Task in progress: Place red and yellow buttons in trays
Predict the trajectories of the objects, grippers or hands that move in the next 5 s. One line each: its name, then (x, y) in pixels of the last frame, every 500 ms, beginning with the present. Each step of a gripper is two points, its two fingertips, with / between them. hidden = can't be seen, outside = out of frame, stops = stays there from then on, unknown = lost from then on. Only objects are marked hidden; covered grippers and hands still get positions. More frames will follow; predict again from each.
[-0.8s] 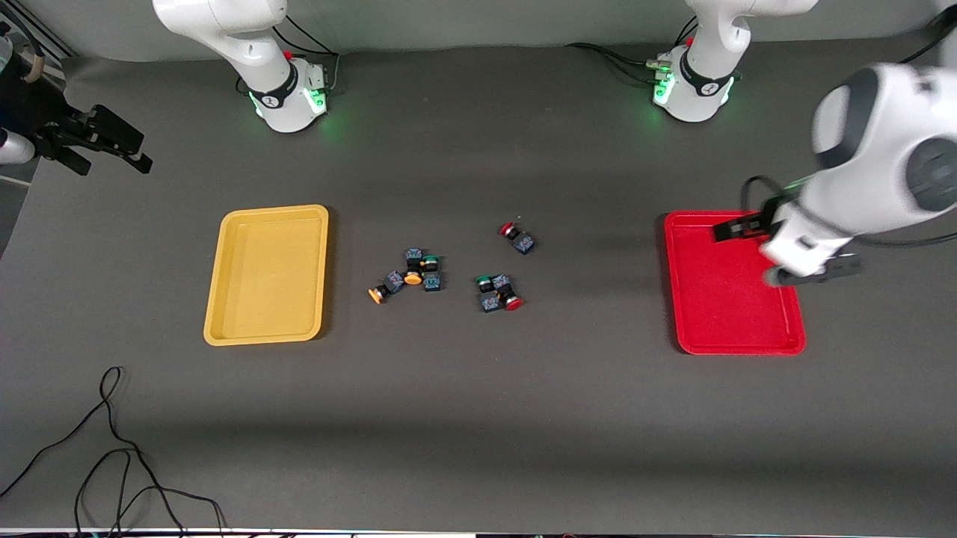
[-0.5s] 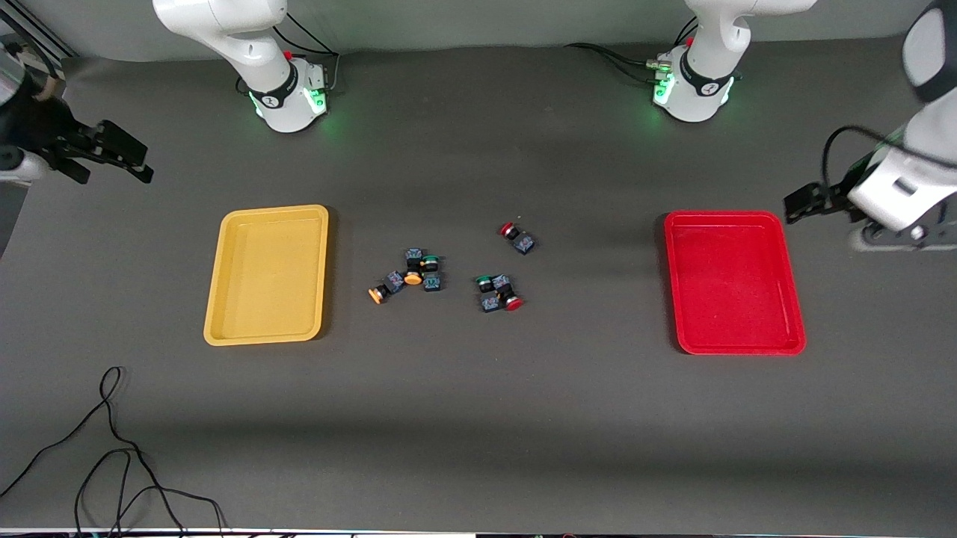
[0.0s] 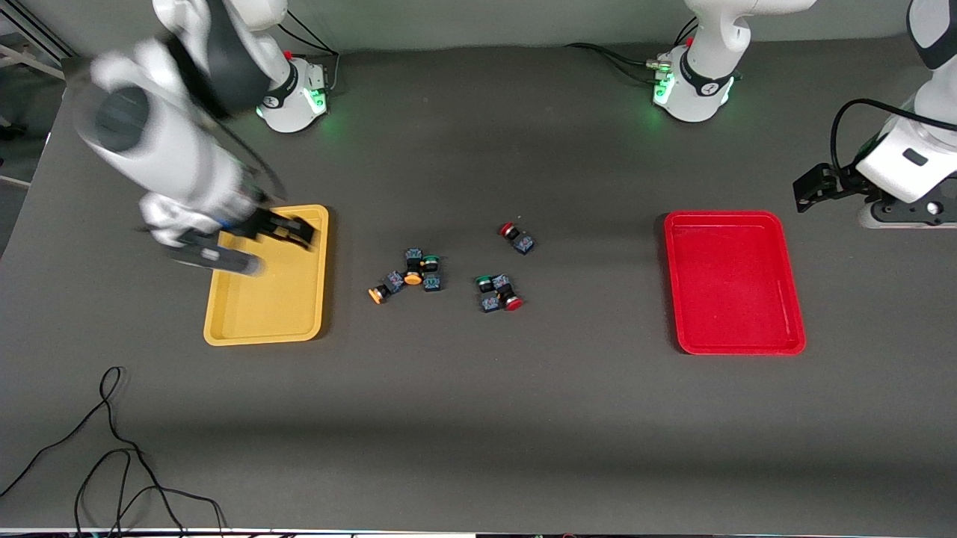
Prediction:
yellow push button: (386, 287) (386, 287) (378, 288) (338, 293) (298, 298) (275, 300) (266, 299) stops
yellow push button: (413, 266) (413, 266) (413, 266) (413, 266) (413, 266) (413, 266) (413, 266) (413, 266) (410, 266) (408, 266) (374, 257)
red push button: (519, 238) (519, 238) (519, 238) hidden hidden hidden hidden (616, 227) (660, 241) (694, 257) hidden
robot's left gripper: (802, 207)/(865, 206) (690, 205)/(747, 200) (551, 231)/(591, 214) (520, 246)/(551, 226) (511, 250)/(540, 228) (502, 248)/(529, 226) (514, 242)/(527, 231) (585, 233)/(601, 223) (692, 249)/(710, 244) (686, 252)/(715, 245) (632, 257)/(673, 243)
robot's right gripper: (258, 237)/(306, 245) (361, 264)/(397, 279) (373, 270)/(404, 287) (375, 279)/(389, 287) (289, 282)/(306, 289) (314, 273)/(349, 290) (374, 263)/(408, 278) (389, 264)/(422, 279) (398, 274)/(415, 281) (399, 275)/(414, 281) (361, 265)/(377, 272)

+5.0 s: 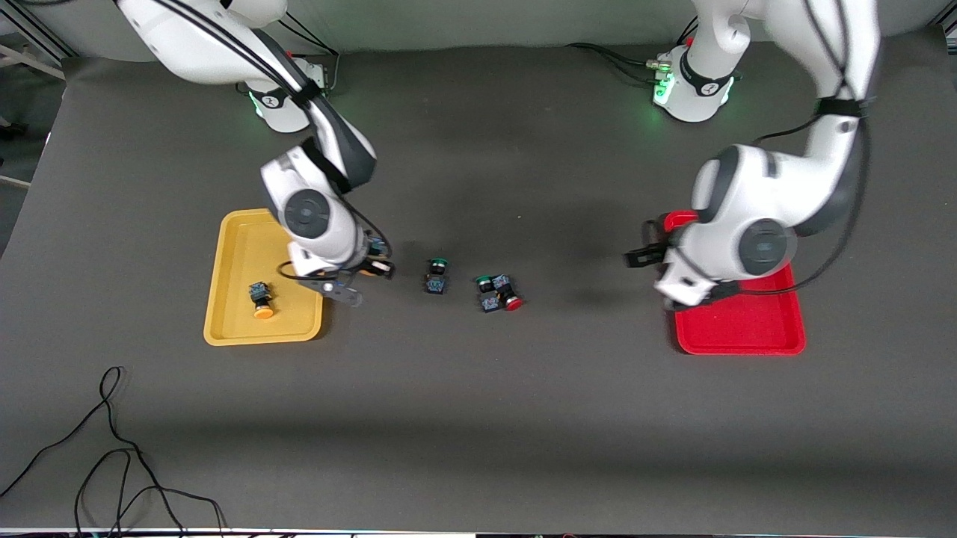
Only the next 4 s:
yellow push button: (374, 257) (294, 272) (261, 277) stops
red push button: (507, 291) (507, 291) (507, 291) (507, 291) (516, 290) (637, 285) (719, 292) (758, 297) hidden
robot's left gripper: (632, 257)/(673, 243) (513, 265)/(549, 244) (497, 297)/(529, 276) (506, 307)/(532, 293) (515, 306)/(530, 298) (631, 297)/(650, 294) (730, 307)/(749, 309) (751, 309)/(781, 317) (719, 295)/(767, 300)
robot's right gripper: (361, 265)/(377, 272) (257, 271)/(279, 276) (235, 257)/(277, 267) (144, 205)/(192, 213) (77, 154)/(132, 157) (81, 150)/(137, 153) stops

